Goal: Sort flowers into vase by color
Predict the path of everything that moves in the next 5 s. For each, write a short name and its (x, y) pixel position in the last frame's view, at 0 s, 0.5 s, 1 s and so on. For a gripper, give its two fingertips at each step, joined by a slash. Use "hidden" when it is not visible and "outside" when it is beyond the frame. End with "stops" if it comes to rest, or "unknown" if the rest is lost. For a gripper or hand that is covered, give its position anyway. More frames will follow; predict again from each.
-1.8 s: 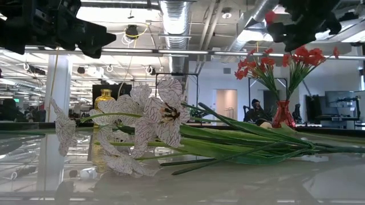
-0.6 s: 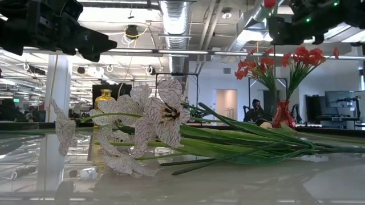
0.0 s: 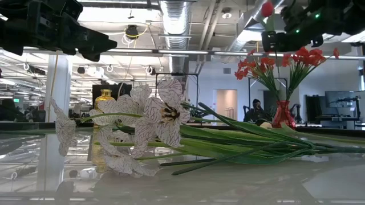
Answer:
red tulip: (272, 41) (271, 46) (273, 54) (277, 63) (277, 69) stops
red tulip: (94, 130) (94, 130) (94, 130) (94, 130) (94, 130) (94, 130) (94, 130) (94, 130) (94, 130) (94, 130) (108, 104)
robot's left gripper: (116, 43)/(108, 38) (115, 44)/(108, 40) (115, 44)/(108, 40) (115, 44)/(108, 39) (116, 44)/(108, 39) (115, 44)/(108, 39) (113, 74)/(110, 69) (94, 110)/(98, 108) (85, 126)/(91, 127) (86, 134)/(88, 135) (114, 107)/(114, 107)
robot's right gripper: (273, 49)/(273, 49) (271, 52)/(271, 52) (272, 58)/(278, 57) (271, 63)/(278, 61) (273, 67)/(279, 66) (272, 59)/(277, 63) (284, 40)/(287, 48) (273, 39)/(273, 46) (269, 51)/(268, 57) (265, 38)/(264, 46) (248, 43)/(248, 50)

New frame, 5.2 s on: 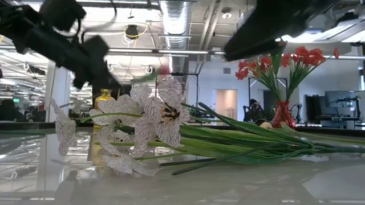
red tulip: (118, 87) (114, 15) (117, 12) (120, 8) (123, 6) (130, 9) (136, 12) hidden hidden hidden (290, 18)
robot's left gripper: (123, 86)/(123, 86) (120, 8)/(120, 8) (119, 9)/(119, 9) outside outside outside (150, 4)/(150, 4) (149, 2)/(148, 1) (149, 39)/(145, 33) (147, 45)/(142, 39) (147, 45)/(142, 40)
robot's right gripper: (221, 54)/(222, 61) (156, 27)/(161, 35) outside/(148, 2) outside/(149, 6) outside/(149, 0) outside outside outside (212, 8)/(212, 8) (267, 19)/(268, 20) (287, 35)/(288, 35)

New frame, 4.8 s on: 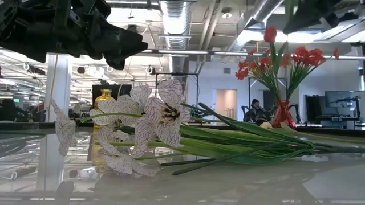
red tulip: (290, 13) (291, 27) (285, 39) (281, 47) (278, 54) (276, 61) (275, 68) stops
cream tulip: (309, 134) (309, 134) (309, 134) (309, 134) (309, 134) (309, 134) (309, 134) (309, 134) (309, 134) (309, 134) (299, 124)
robot's left gripper: (147, 45)/(142, 40) (147, 45)/(142, 40) (147, 45)/(142, 39) (147, 45)/(142, 39) (146, 46)/(142, 40) (147, 46)/(142, 40) (147, 45)/(142, 40) (147, 46)/(142, 39) (145, 54)/(140, 48) (144, 57)/(139, 52) (144, 60)/(139, 55)
robot's right gripper: (283, 32)/(284, 32) (290, 40)/(290, 40) (280, 43)/(281, 43) (277, 54)/(277, 54) (273, 62)/(274, 62) (274, 59)/(281, 59) (284, 45)/(293, 47) (273, 5)/(278, 17) (301, 31)/(306, 38) (307, 117)/(316, 115) (298, 140)/(306, 139)

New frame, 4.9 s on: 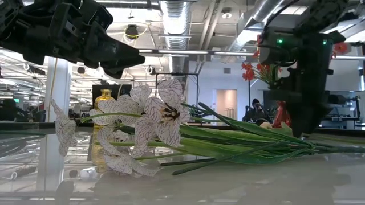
cream tulip: (309, 134) (256, 84) (203, 34) (175, 7) (175, 5) (167, 9) (144, 16) (125, 24) (119, 37) (112, 51) (108, 74)
robot's left gripper: (144, 59)/(139, 54) (144, 60)/(139, 54) (149, 32)/(144, 23) (176, 8)/outside (181, 4)/outside outside (149, 14)/(149, 14) (126, 44)/(126, 44) (116, 54)/(116, 54) (111, 67)/(111, 67) (109, 73)/(112, 72)
robot's right gripper: (296, 139)/(306, 138) (285, 129)/(286, 129) (198, 34)/(198, 34) outside outside outside (186, 25)/(188, 35) (187, 65)/(188, 68) (193, 76)/(194, 78) (190, 72)/(191, 75) (190, 72)/(191, 75)

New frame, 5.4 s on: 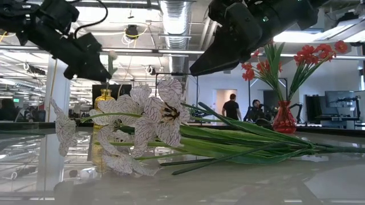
cream tulip: hidden hidden hidden hidden hidden hidden hidden hidden (140, 13) (122, 9) (121, 8)
robot's left gripper: (107, 80)/(111, 78) (115, 52)/(113, 43) (111, 36)/(102, 25) (118, 50)/(108, 41) (120, 50)/(112, 41) (119, 53)/(111, 44) (118, 63)/(110, 55) (118, 63)/(110, 55) (125, 28)/(118, 18) (122, 12)/(112, 1) (129, 1)/outside
robot's right gripper: (190, 72)/(191, 75) (208, 82)/(205, 87) (306, 87)/(279, 96) (300, 141)/(280, 138) (215, 114)/(211, 110) (220, 125)/(217, 123) (224, 133)/(223, 133) (192, 75)/(192, 75) outside outside outside

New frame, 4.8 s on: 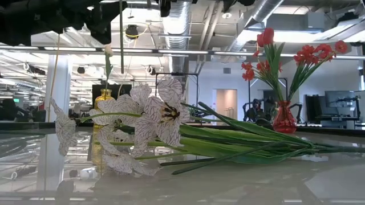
cream tulip: (121, 7) (122, 8) (122, 9) (107, 9) (106, 26) (109, 36) (113, 44) (112, 54) (111, 65) (114, 72) (117, 73)
robot's left gripper: (126, 3)/outside (130, 4)/outside (131, 9)/(131, 9) (115, 16)/(115, 16) (110, 39)/(111, 39) (115, 52)/(115, 52) (116, 57)/(116, 57) (116, 65)/(116, 65) (115, 70)/(115, 70) (109, 78)/(112, 78) (110, 59)/(112, 56)
robot's right gripper: outside outside outside (191, 39)/(189, 48) (195, 49)/(191, 56) (195, 49)/(191, 56) (196, 50)/(192, 57) (196, 49)/(192, 56) (196, 49)/(192, 56) (198, 53)/(194, 60) (231, 47)/(221, 61)

